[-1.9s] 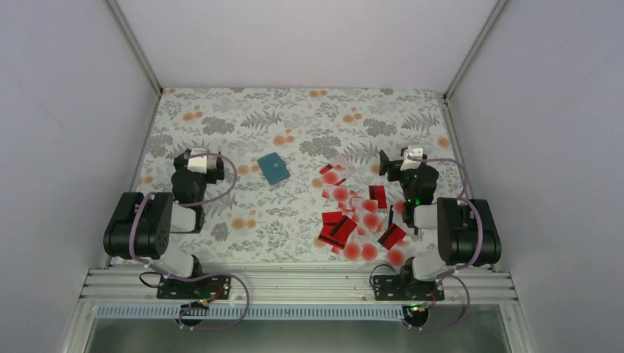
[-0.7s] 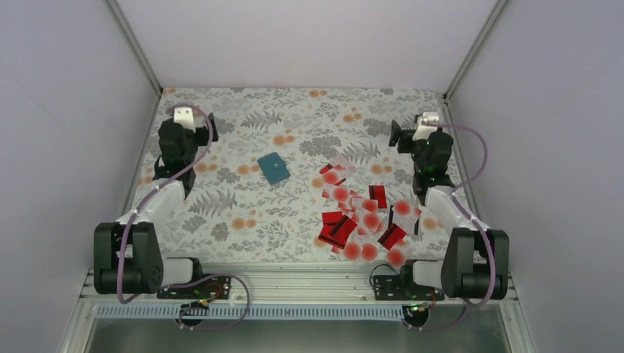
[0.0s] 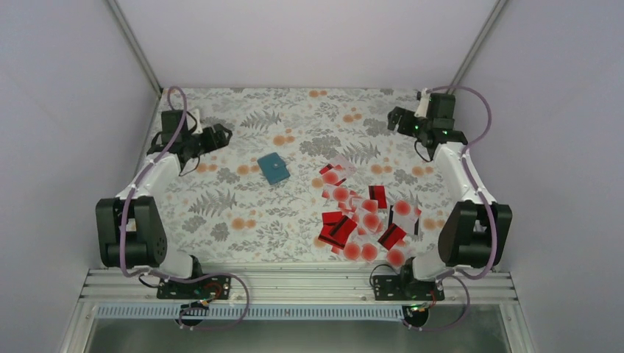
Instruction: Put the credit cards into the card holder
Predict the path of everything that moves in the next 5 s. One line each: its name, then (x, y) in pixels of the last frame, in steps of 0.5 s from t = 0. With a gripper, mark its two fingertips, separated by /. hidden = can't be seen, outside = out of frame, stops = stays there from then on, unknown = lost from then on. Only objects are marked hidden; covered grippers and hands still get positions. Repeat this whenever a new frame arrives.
teal card holder: (274, 168) (274, 168) (274, 168) (274, 168) (275, 168) (280, 159) (292, 150) (301, 138) (303, 125) (301, 124) (293, 124)
robot's left gripper: (210, 141)/(231, 133) (248, 165)/(260, 158) (257, 169)/(268, 163) (261, 168)/(267, 164) (265, 164)/(266, 163) (269, 152)/(270, 151) (287, 139)/(287, 139) (289, 134)/(296, 136) (291, 132)/(294, 136) (298, 131)/(299, 132) (289, 130)/(291, 131)
robot's right gripper: (390, 114)/(417, 122) (342, 141)/(363, 144) (299, 154)/(314, 155) (281, 169)/(291, 169) (286, 173)/(287, 173) (285, 167)/(299, 167) (296, 144)/(301, 145) (301, 135)/(301, 136) (302, 118)/(302, 118) (300, 118)/(301, 120) (320, 97)/(338, 102)

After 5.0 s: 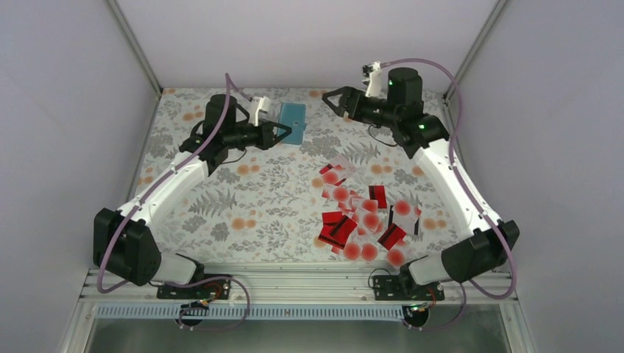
teal card holder: (293, 124) (299, 123) (313, 122) (318, 127) (318, 129) (317, 132) (321, 132) (320, 140) (304, 125) (297, 110) (300, 103)
robot's left gripper: (289, 130)/(290, 130) (296, 129)/(298, 130) (310, 128)/(312, 128) (314, 133)/(316, 134) (314, 134)/(316, 135) (314, 138)/(316, 138) (317, 136)/(319, 137) (314, 146)/(316, 147) (301, 128)/(303, 128) (294, 118)/(295, 118) (297, 109)/(298, 109)
robot's right gripper: (324, 96)/(340, 102) (319, 121)/(335, 129) (312, 128)/(324, 133) (315, 124)/(323, 127) (318, 130)/(325, 133) (321, 136)/(322, 137) (328, 146)/(329, 146) (338, 158)/(341, 158) (344, 148)/(359, 154) (328, 119)/(336, 124) (313, 111)/(320, 115)

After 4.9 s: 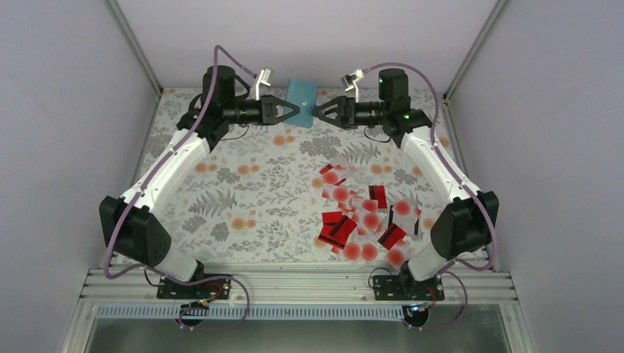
teal card holder: (300, 103) (301, 101) (302, 98) (302, 99) (303, 101) (305, 103) (302, 112) (297, 129) (290, 156) (288, 171) (289, 174)
robot's left gripper: (297, 110)/(298, 110) (298, 106)/(298, 106) (298, 105)/(298, 105) (298, 106)/(299, 106) (299, 108)/(299, 108) (301, 110)/(301, 110) (302, 114)/(302, 114) (282, 124)/(298, 126) (257, 151)/(286, 159) (268, 174)/(295, 184) (263, 174)/(290, 183)
robot's right gripper: (313, 113)/(320, 117) (319, 110)/(323, 112) (319, 111)/(320, 111) (320, 104)/(321, 104) (320, 104)/(320, 104) (320, 106)/(319, 106) (319, 111)/(318, 111) (312, 131)/(312, 131) (300, 163)/(301, 163) (295, 172)/(296, 172) (295, 172)/(296, 173)

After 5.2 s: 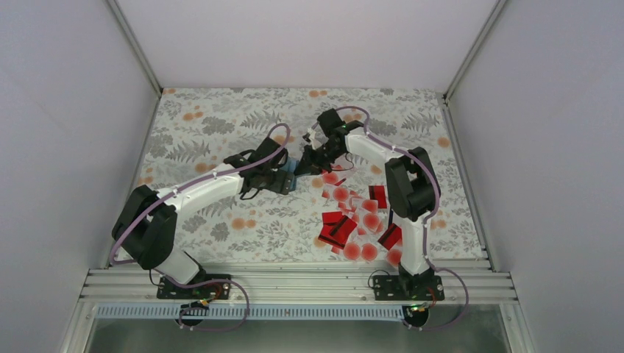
teal card holder: (289, 175) (289, 183) (287, 189) stops
robot's left gripper: (261, 173)/(288, 182) (253, 175)/(281, 183) (251, 181)/(279, 189) (238, 197)/(263, 201) (245, 199)/(264, 201) (254, 190)/(271, 193) (261, 194)/(270, 195) (268, 197)/(272, 198) stops
robot's right gripper: (296, 174)/(296, 174) (297, 181)/(298, 181) (298, 185)/(299, 186) (297, 192)/(298, 192) (302, 191)/(310, 193) (295, 174)/(302, 176) (294, 190)/(302, 195) (291, 193)/(299, 199) (289, 193)/(297, 199) (289, 197)/(298, 202) (287, 192)/(294, 199)

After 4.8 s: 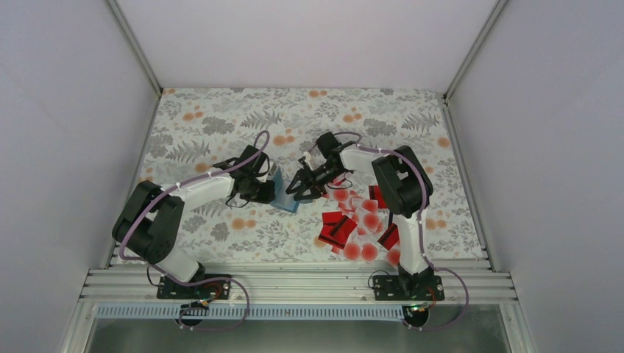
teal card holder: (283, 190) (283, 190) (283, 190) (283, 191) (283, 192) (284, 193) (281, 194) (276, 193) (272, 191) stops
robot's left gripper: (270, 197)/(274, 197) (270, 197)/(274, 197) (270, 197)/(274, 197) (271, 197)/(275, 198) (271, 197)/(276, 198) (270, 194)/(278, 195) (267, 183)/(275, 185) (262, 182)/(270, 183) (261, 187)/(268, 187) (269, 193)/(275, 193) (267, 185)/(274, 186)
robot's right gripper: (287, 193)/(294, 199) (287, 193)/(294, 199) (287, 196)/(295, 202) (285, 193)/(292, 199) (283, 193)/(290, 198) (280, 190)/(288, 196) (268, 188)/(275, 193) (257, 188)/(264, 193) (252, 183)/(261, 191) (248, 178)/(261, 190) (254, 173)/(268, 185)

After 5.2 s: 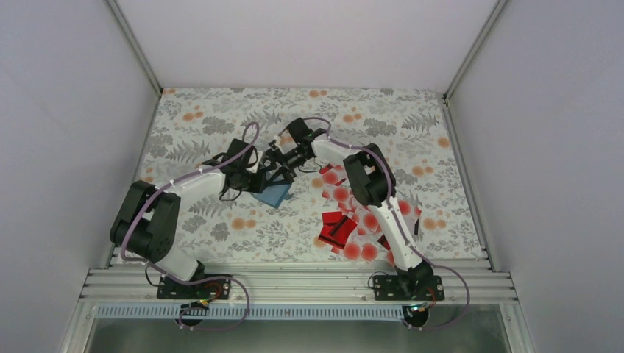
robot's left gripper: (259, 183)/(267, 184) (255, 180)/(265, 182) (244, 174)/(260, 177) (247, 177)/(256, 178) (252, 195)/(259, 194) stops
robot's right gripper: (256, 174)/(269, 186) (264, 169)/(276, 181) (265, 174)/(278, 184) (265, 182)/(279, 190) (269, 183)/(287, 188) (287, 173)/(309, 173) (334, 181)/(363, 178) (327, 187)/(346, 168) (329, 203)/(341, 184) (331, 199)/(341, 183) (330, 197)/(339, 185)

